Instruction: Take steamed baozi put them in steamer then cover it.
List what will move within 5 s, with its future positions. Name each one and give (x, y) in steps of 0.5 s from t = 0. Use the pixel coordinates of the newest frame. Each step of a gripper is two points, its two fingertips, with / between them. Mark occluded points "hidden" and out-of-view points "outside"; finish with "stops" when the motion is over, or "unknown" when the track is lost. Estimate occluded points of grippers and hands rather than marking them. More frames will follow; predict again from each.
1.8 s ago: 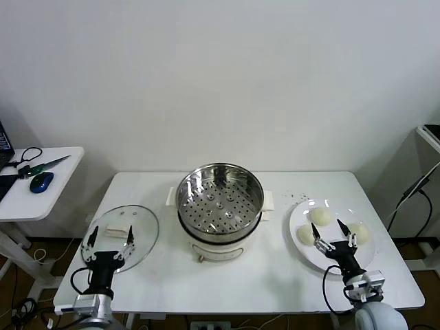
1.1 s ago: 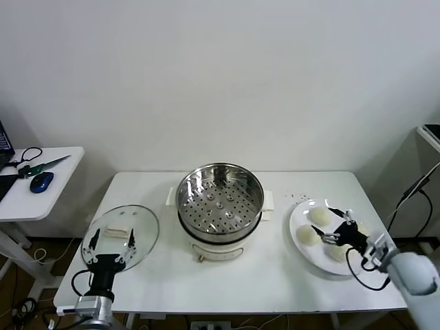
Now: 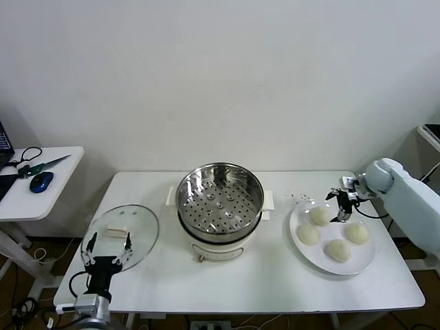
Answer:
white baozi: (320, 216) (320, 216) (319, 216) (318, 204) (293, 162) (254, 161) (221, 173) (220, 188) stops
robot's left gripper: (96, 232)/(128, 232) (97, 232)/(129, 231) (97, 234)/(129, 233) (98, 235)/(130, 235) (102, 238)/(133, 238) (104, 239)/(135, 239) (101, 243)/(133, 244) (102, 244)/(134, 244) stops
robot's right gripper: (325, 203)/(329, 225) (321, 208)/(326, 229) (321, 210)/(326, 228) (315, 192)/(322, 209) (278, 147)/(292, 162) (225, 156)/(245, 163) (213, 179)/(234, 181) (210, 189)/(232, 190) (215, 176)/(240, 179) (264, 162)/(282, 181) (301, 203)/(311, 226)

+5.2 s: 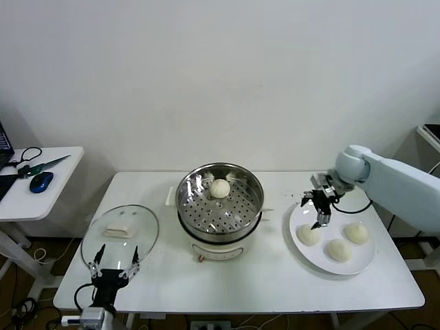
white baozi: (308, 234) (308, 234) (308, 233) (307, 231) (296, 191) (256, 163) (215, 174) (201, 198) (199, 207) stops
robot's left gripper: (105, 244)/(136, 245) (105, 247)/(137, 249) (107, 249)/(138, 251) (108, 250)/(139, 252) (112, 247)/(143, 250) (116, 246)/(147, 249) (115, 242)/(147, 246) stops
robot's right gripper: (306, 215)/(314, 238) (309, 223)/(315, 245) (307, 226)/(313, 247) (308, 223)/(313, 241) (297, 175)/(301, 194) (244, 149)/(247, 168) (205, 173)/(209, 192) (200, 194)/(204, 212) (201, 193)/(206, 215) (229, 172)/(236, 195) (286, 190)/(295, 214)

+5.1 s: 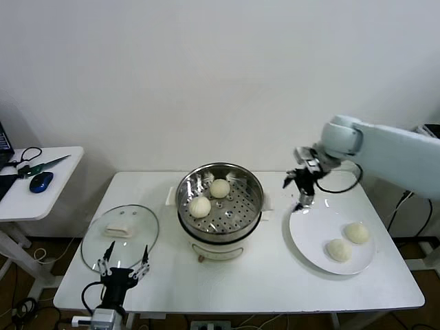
white baozi: (338, 250) (338, 250) (338, 250) (338, 250) (334, 240) (296, 230) (259, 220) (221, 210) (220, 221) stops
robot's left gripper: (115, 241)/(146, 245) (114, 244)/(146, 248) (114, 248)/(145, 252) (115, 249)/(147, 253) (116, 249)/(147, 253) (114, 250)/(145, 254) (115, 249)/(147, 254) (112, 253)/(143, 257) stops
robot's right gripper: (296, 197)/(305, 221) (329, 229)/(339, 254) (337, 240)/(348, 265) (336, 242)/(345, 263) (326, 226)/(338, 244) (286, 173)/(305, 184) (230, 182)/(253, 184) (211, 217)/(233, 214) (210, 227)/(234, 223) (212, 212)/(239, 210) (253, 169)/(273, 186)

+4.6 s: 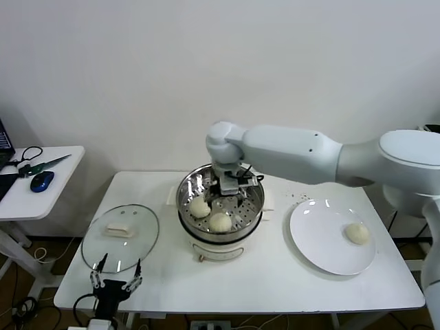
white baozi: (357, 233) (357, 233) (357, 233) (357, 233) (357, 233) (357, 233) (332, 212) (300, 186) (268, 160) (258, 177) (247, 194)
robot's left gripper: (108, 253)/(139, 257) (109, 253)/(141, 258) (108, 254)/(140, 259) (109, 257)/(140, 262) (108, 259)/(140, 264) (109, 259)/(140, 265) (109, 260)/(141, 264) (114, 256)/(145, 261) (121, 250)/(152, 256) (124, 245)/(155, 252) (125, 246)/(156, 253)
robot's right gripper: (214, 203)/(241, 204) (269, 167)/(287, 187) (326, 198)/(337, 221) (353, 219)/(363, 242) (356, 223)/(366, 246) (356, 226)/(365, 246) (354, 219)/(361, 238) (319, 174)/(324, 193) (264, 154)/(268, 173) (241, 176)/(246, 194) (239, 191)/(245, 209)

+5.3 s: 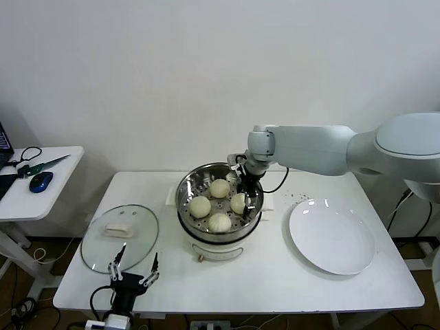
robot's left gripper: (126, 245)/(157, 252) (126, 243)/(156, 250) (119, 237)/(150, 244) (115, 232)/(147, 239) (112, 227)/(140, 239) (113, 222)/(125, 241) (117, 218)/(120, 236) (115, 214)/(117, 231) (118, 208)/(121, 224) (121, 211)/(123, 219) (122, 214)/(122, 216)
robot's right gripper: (240, 193)/(246, 214) (240, 186)/(246, 208) (237, 157)/(239, 181) (260, 144)/(248, 167) (293, 152)/(274, 168) (318, 181)/(295, 191) (332, 204)/(309, 212) (333, 211)/(310, 218) (330, 215)/(307, 223) (327, 217)/(305, 226) (327, 218)/(304, 227)

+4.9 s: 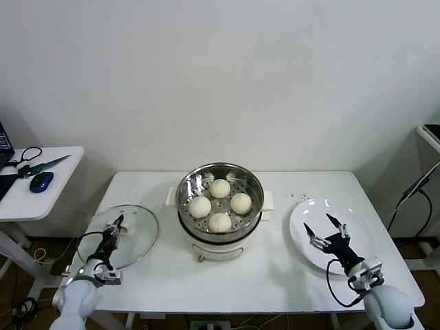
glass lid with white handle: (118, 237) (108, 229) (98, 221) (118, 201) (168, 193) (206, 188) (218, 196) stops
robot's left gripper: (123, 215)/(123, 216) (115, 209)/(116, 210) (103, 194)/(103, 196) (116, 172)/(117, 174) (168, 162)/(168, 164) (204, 161)/(204, 163) (217, 168)/(217, 169) (221, 170)/(222, 171) (220, 171)/(220, 173) (220, 172)/(220, 174) (219, 171)/(219, 179)
robot's right gripper: (326, 218)/(304, 227) (329, 217)/(306, 226) (330, 215)/(308, 225) (331, 213)/(309, 223) (339, 213)/(316, 222) (345, 216)/(322, 225) (345, 217)/(323, 226) stops

